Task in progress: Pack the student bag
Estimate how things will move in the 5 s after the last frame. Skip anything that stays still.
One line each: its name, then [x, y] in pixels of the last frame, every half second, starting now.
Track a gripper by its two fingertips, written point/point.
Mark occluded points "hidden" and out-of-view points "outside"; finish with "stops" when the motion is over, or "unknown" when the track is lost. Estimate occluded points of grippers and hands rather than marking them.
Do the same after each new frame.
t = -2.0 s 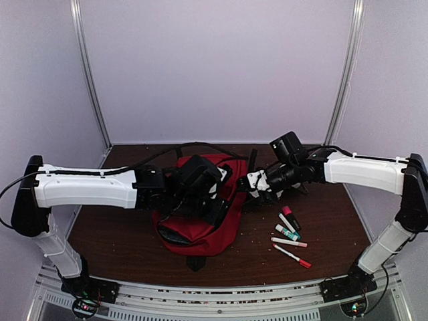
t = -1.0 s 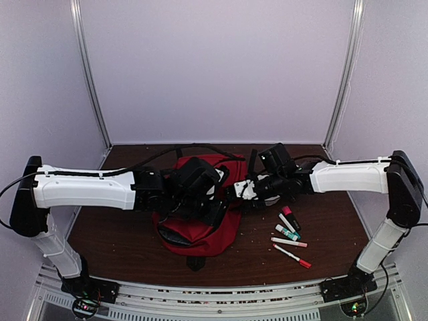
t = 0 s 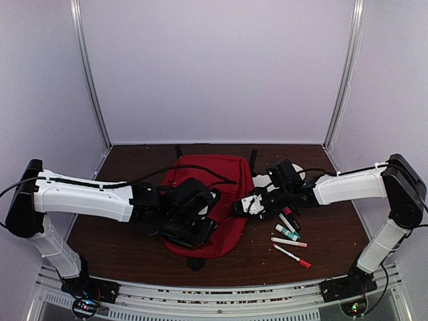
robot's left gripper: [212, 233]/[212, 233] [190, 235]/[190, 235] [180, 235]/[181, 235] [180, 235]/[180, 235] [181, 227]/[181, 227] [181, 229]/[182, 229] [178, 233]/[179, 233] [176, 235]/[176, 235] [203, 232]/[203, 232] [198, 230]/[198, 230] [200, 229]/[200, 229]
robot's right gripper: [240, 211]/[240, 211] [240, 207]/[240, 207] [243, 216]/[241, 208] [212, 229]/[208, 218] [202, 233]/[201, 227] [197, 236]/[197, 232] [208, 234]/[208, 234] [211, 236]/[211, 236] [231, 242]/[230, 241] [232, 231]/[231, 230] [239, 236]/[236, 229]

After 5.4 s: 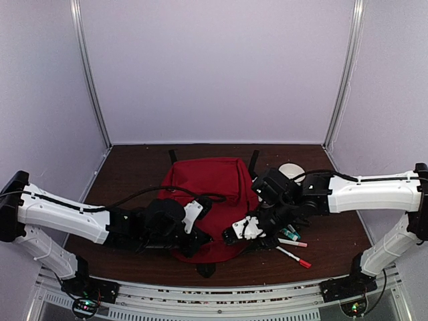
robot's left gripper: [209, 237]/[209, 237] [204, 231]/[204, 231] [201, 233]/[201, 233] [201, 233]/[201, 233] [198, 235]/[198, 235] [199, 238]/[199, 238] [202, 238]/[202, 238] [203, 240]/[203, 240] [202, 235]/[202, 235] [203, 235]/[204, 235] [211, 245]/[212, 245]
robot's right gripper: [240, 254]/[235, 243] [218, 251]/[214, 239] [211, 248]/[209, 241] [210, 243]/[208, 233] [208, 243]/[208, 242] [211, 248]/[210, 246] [215, 249]/[215, 248] [217, 248]/[216, 247] [237, 259]/[235, 256] [219, 232]/[218, 224] [225, 250]/[224, 245]

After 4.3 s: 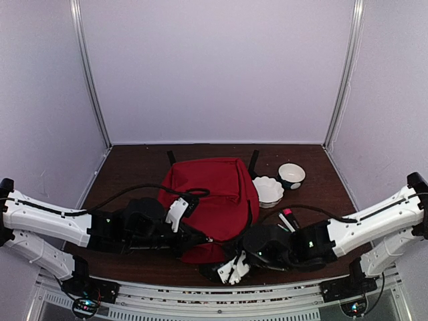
red backpack: [207, 209] [207, 209] [205, 210] [205, 210] [205, 210] [205, 211] [204, 211] [201, 212] [197, 213] stops
robot's left gripper: [203, 235]/[203, 235] [208, 241]/[208, 241] [210, 248]/[210, 248] [208, 246]/[208, 246] [205, 246]/[205, 246] [202, 250]/[202, 250] [199, 253]/[199, 253] [153, 253]/[154, 253] [173, 233]/[173, 233] [175, 232]/[175, 232] [172, 238]/[172, 238]
robot's right gripper: [225, 251]/[223, 247] [224, 237]/[222, 230] [225, 252]/[223, 248] [218, 249]/[217, 243] [217, 255]/[216, 252] [219, 251]/[219, 251] [224, 250]/[224, 250] [256, 250]/[255, 250] [229, 255]/[223, 243] [194, 258]/[192, 246] [199, 252]/[198, 251]

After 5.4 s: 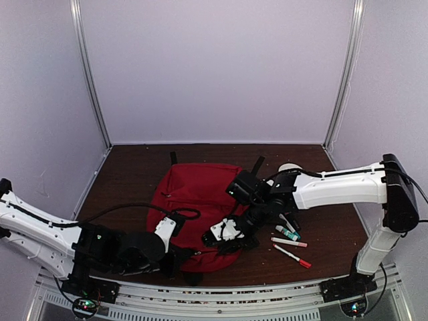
red backpack: [198, 215] [198, 215] [203, 214] [205, 214] stops
robot's left gripper: [187, 253]/[187, 254] [186, 250]/[186, 250] [156, 231]/[171, 241] [170, 244]/[181, 255] [177, 252]/[187, 262] [180, 244]/[193, 258] [196, 241]/[207, 257] [208, 247]/[212, 253] [213, 247]/[213, 247] [216, 243]/[217, 243] [218, 249]/[218, 250]
robot's right gripper: [223, 253]/[223, 252] [224, 246]/[224, 246] [259, 249]/[254, 239] [230, 270]/[222, 259] [214, 267]/[206, 257] [211, 255]/[211, 255] [238, 250]/[237, 245] [238, 268]/[237, 260] [232, 266]/[231, 256] [227, 261]/[227, 252] [228, 234]/[230, 226]

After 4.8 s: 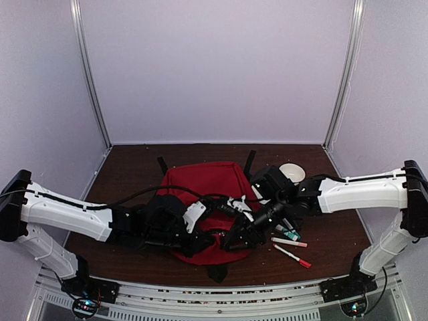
red backpack: [207, 212] [208, 214] [208, 214] [208, 214] [208, 214] [208, 216] [207, 218] [208, 219] [208, 220] [204, 217] [195, 208]
robot's left gripper: [214, 242]/[214, 242] [221, 244]/[221, 244] [221, 242]/[221, 243] [221, 241]/[221, 242] [221, 241]/[221, 241] [206, 246]/[206, 247] [193, 220]/[205, 234] [167, 212]/[186, 218] [174, 243]/[187, 242] [168, 188]/[168, 188] [150, 180]/[150, 180]
robot's right gripper: [225, 248]/[226, 240] [228, 228]/[231, 220] [242, 225]/[243, 218] [230, 237]/[232, 230] [230, 233]/[231, 233] [258, 230]/[258, 230] [257, 231]/[257, 231] [265, 239]/[265, 239] [262, 245]/[262, 245] [236, 215]/[236, 215] [236, 224]/[236, 224]

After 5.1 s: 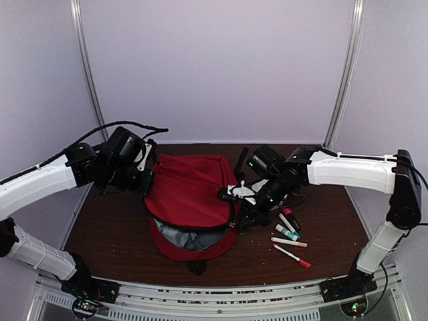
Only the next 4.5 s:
red backpack: [193, 205] [188, 215] [181, 225] [183, 223] [185, 221] [187, 219] [191, 216] [195, 213] [198, 210] [198, 210]
robot's left gripper: [151, 182]/[151, 182] [132, 189]/[143, 192] [144, 220]/[155, 223] [188, 260]/[199, 265] [181, 274]/[201, 280] [175, 278]/[196, 281] [167, 272]/[189, 274] [142, 236]/[164, 236] [136, 207]/[157, 208] [135, 188]/[156, 191]
robot's right gripper: [238, 229]/[238, 229] [229, 257]/[229, 257] [200, 267]/[199, 260] [245, 251]/[242, 241] [228, 212]/[229, 201] [222, 177]/[229, 171] [220, 178]/[220, 178] [233, 175]/[233, 175] [239, 171]/[239, 171] [241, 160]/[246, 163]

